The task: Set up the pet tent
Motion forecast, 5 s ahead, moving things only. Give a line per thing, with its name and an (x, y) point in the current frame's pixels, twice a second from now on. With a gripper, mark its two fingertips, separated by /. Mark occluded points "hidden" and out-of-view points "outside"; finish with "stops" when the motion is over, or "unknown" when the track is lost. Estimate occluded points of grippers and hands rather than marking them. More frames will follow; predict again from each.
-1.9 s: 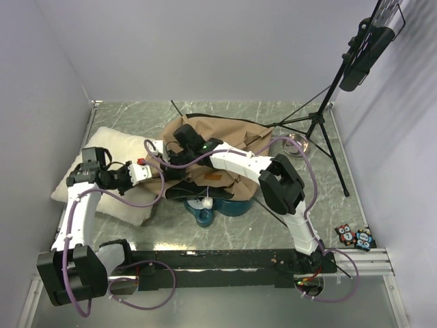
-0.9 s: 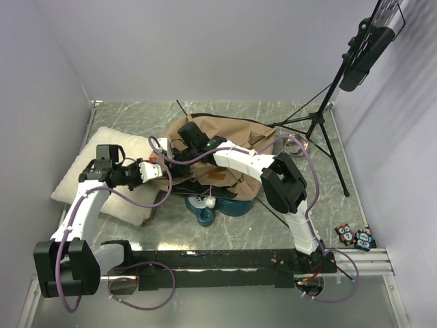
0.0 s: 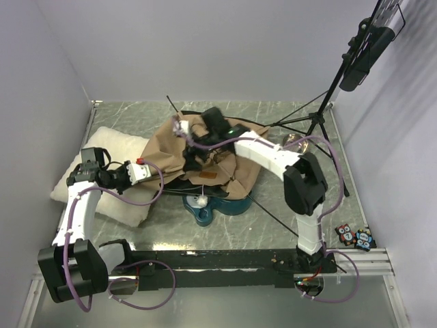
tan and black fabric pet tent: (203, 155) (203, 155) (203, 155) (203, 155) (203, 154) (201, 154) (195, 152) (176, 147) (175, 147) (175, 148) (173, 135)
teal pet bowl holder with paw print: (216, 204) (216, 204) (216, 204) (214, 202) (214, 202) (214, 202) (212, 200) (199, 192) stops
robot's left gripper: (140, 180)/(140, 180) (139, 179)/(139, 179) (138, 179)/(138, 179) (143, 166)/(144, 170) (153, 166)/(154, 169) (162, 167)/(162, 169) (157, 166)/(157, 166) (134, 160)/(134, 160) (134, 162)/(134, 162) (135, 164)/(135, 164) (129, 167)/(129, 167)
robot's right gripper: (183, 171)/(184, 156) (204, 168)/(204, 158) (203, 162)/(203, 161) (202, 160)/(202, 160) (200, 160)/(200, 160) (200, 161)/(200, 161) (197, 162)/(197, 152) (217, 112)/(232, 103) (223, 133)/(239, 135) (223, 132)/(232, 133) (227, 98)/(227, 98)

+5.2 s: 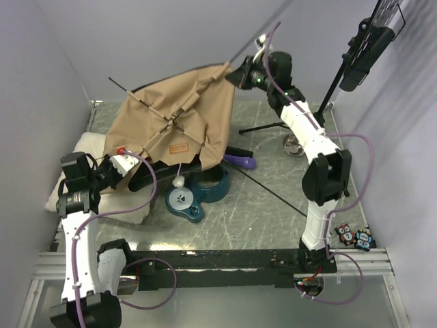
tan and black fabric pet tent: (172, 127) (202, 99) (232, 71) (250, 58) (237, 73) (226, 90) (222, 104) (221, 111) (219, 124) (222, 136) (223, 143)
robot's left gripper: (127, 165)/(127, 165) (126, 156)/(126, 156) (148, 137)/(154, 146) (149, 110)/(164, 128) (146, 99)/(162, 121) (131, 48)/(145, 83) (135, 21)/(140, 64) (139, 53)/(139, 54) (166, 83)/(166, 83) (186, 140)/(186, 140) (181, 164)/(181, 164)
robot's right gripper: (227, 77)/(227, 77) (229, 36)/(229, 36) (250, 8)/(250, 8) outside (247, 54)/(247, 54) (229, 81)/(229, 81) (218, 100)/(218, 100) (213, 110)/(213, 110) (209, 137)/(209, 137) (204, 188)/(204, 188) (212, 203)/(214, 180)

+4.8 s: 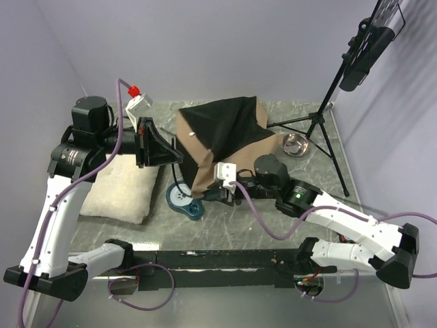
tan and black fabric pet tent: (224, 142) (223, 144) (223, 145) (223, 144) (226, 136) (228, 129) (221, 130) (219, 129) (216, 126) stops
teal pet bowl holder with paw print: (198, 189) (198, 187) (198, 187) (198, 184) (202, 175) (205, 171) (202, 173) stops
robot's left gripper: (183, 158)/(183, 158) (180, 166)/(180, 166) (180, 166)/(180, 166) (181, 168)/(181, 168) (198, 177)/(198, 177) (200, 161)/(200, 161) (200, 160)/(200, 160) (203, 168)/(203, 168) (206, 172)/(206, 172) stops
robot's right gripper: (206, 197)/(207, 188) (230, 174)/(235, 149) (222, 173)/(224, 151) (216, 161)/(216, 161) (209, 162)/(209, 162) (207, 154)/(207, 154) (197, 152)/(197, 152) (194, 146)/(194, 146) stops

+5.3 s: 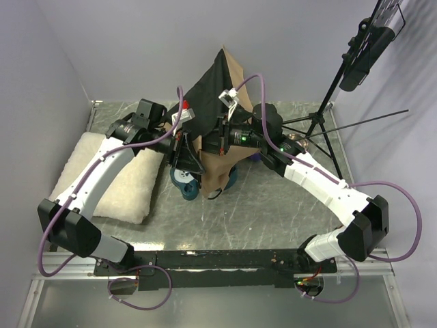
tan and black fabric pet tent: (214, 125) (214, 125) (214, 125) (216, 124) (217, 124) (217, 125) (212, 130) (209, 133) (214, 137) (215, 149) (219, 160)
robot's left gripper: (205, 173)/(205, 173) (206, 172)/(206, 172) (206, 170)/(206, 170) (204, 169)/(204, 169) (203, 164)/(203, 164) (178, 155)/(183, 169) (140, 132)/(152, 144) (164, 147)/(165, 150) (172, 141)/(172, 141) (171, 135)/(171, 135) (176, 139)/(176, 139)
robot's right gripper: (192, 144)/(192, 144) (192, 144)/(192, 144) (192, 143)/(192, 143) (193, 146)/(193, 146) (194, 152)/(194, 152) (198, 162)/(198, 162) (214, 178)/(214, 178) (222, 186)/(223, 185) (240, 202)/(245, 174) (255, 196)/(262, 166) (218, 141)/(232, 108)

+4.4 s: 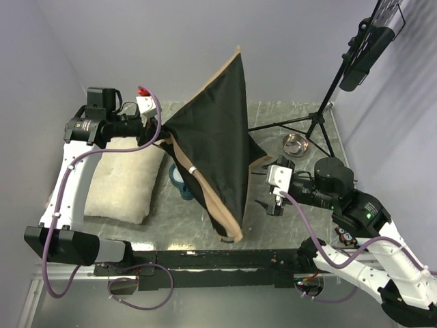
tan and black fabric pet tent: (214, 147) (219, 158) (223, 169) (222, 171) (220, 174) (217, 174) (218, 176) (234, 183) (235, 184) (231, 187) (233, 189)
robot's left gripper: (171, 135)/(171, 135) (175, 138)/(175, 139) (177, 141)/(177, 141) (173, 142)/(173, 142) (173, 146)/(173, 146) (171, 148)/(171, 149) (162, 136)/(170, 162) (157, 133)/(166, 156) (175, 144)/(177, 163) (183, 156)/(183, 157) (182, 155)/(182, 155)
robot's right gripper: (253, 198)/(260, 168) (232, 148)/(245, 114) (175, 165)/(185, 133) (172, 162)/(179, 131) (169, 164)/(174, 130) (173, 159)/(175, 141) (190, 149)/(190, 149) (203, 151)/(203, 151) (200, 156)/(200, 156) (198, 158)/(198, 158) (188, 158)/(190, 138)

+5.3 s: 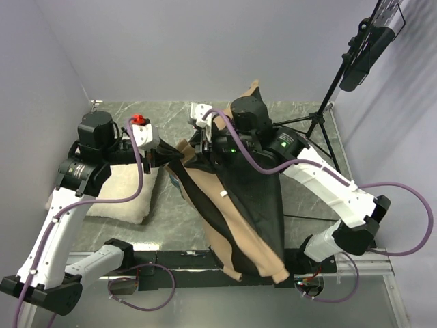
tan and black fabric pet tent: (234, 190) (229, 189) (231, 191) (232, 191) (232, 189) (233, 186) (234, 178) (234, 177) (232, 178) (224, 178) (227, 180)
robot's left gripper: (184, 154)/(184, 154) (180, 146)/(183, 157) (181, 133)/(182, 136) (190, 140)/(190, 141) (192, 146)/(192, 147) (158, 110)/(177, 132) (105, 92)/(121, 99) (133, 112)/(142, 117) (146, 114)/(146, 114) (172, 134)/(172, 134) (180, 145)/(180, 145)
robot's right gripper: (184, 165)/(186, 146) (187, 160)/(187, 160) (188, 163)/(188, 163) (187, 163)/(187, 163) (185, 160)/(185, 160) (189, 154)/(189, 154) (191, 138)/(191, 138) (192, 136)/(192, 136) (191, 136)/(191, 136) (182, 136)/(182, 136) (181, 146)/(181, 146)

